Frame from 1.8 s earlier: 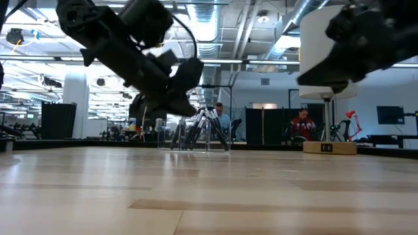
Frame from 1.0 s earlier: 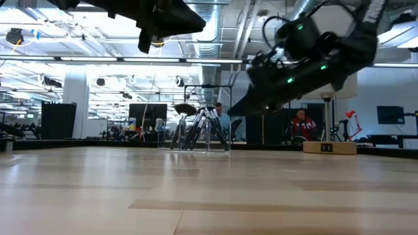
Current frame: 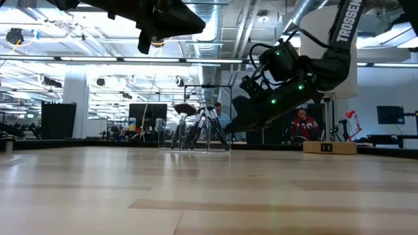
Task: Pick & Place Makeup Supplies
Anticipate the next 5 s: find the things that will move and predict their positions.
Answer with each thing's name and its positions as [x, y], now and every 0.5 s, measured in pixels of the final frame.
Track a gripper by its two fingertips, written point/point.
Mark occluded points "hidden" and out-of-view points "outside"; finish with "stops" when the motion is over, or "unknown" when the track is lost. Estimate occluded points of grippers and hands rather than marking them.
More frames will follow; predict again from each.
robot's left gripper: [204, 28]/[206, 26] [205, 30]/[206, 28] [222, 14]/[222, 10] [223, 11]/[223, 8] [219, 15]/[219, 12] [168, 17]/[167, 14] [123, 20]/[120, 17] [119, 18]/[116, 15] [119, 19]/[117, 16] [119, 20]/[117, 18] [108, 22]/[108, 22]
robot's right gripper: [225, 131]/[225, 131] [228, 121]/[228, 121] [237, 79]/[237, 79] [253, 50]/[253, 50] [262, 42]/[262, 42] [268, 44]/[268, 44] [299, 42]/[298, 42] [337, 45]/[337, 45] [363, 7]/[363, 7] [341, 46]/[341, 46] [342, 49]/[342, 49]

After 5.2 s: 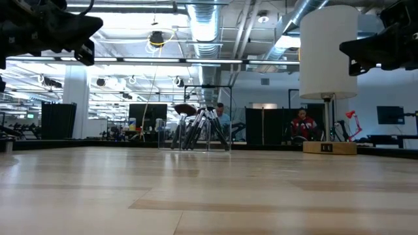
robot's left gripper: [102, 21]/[102, 21] [99, 36]/[99, 36] [93, 32]/[93, 32] [93, 30]/[93, 30] [93, 27]/[93, 27] stops

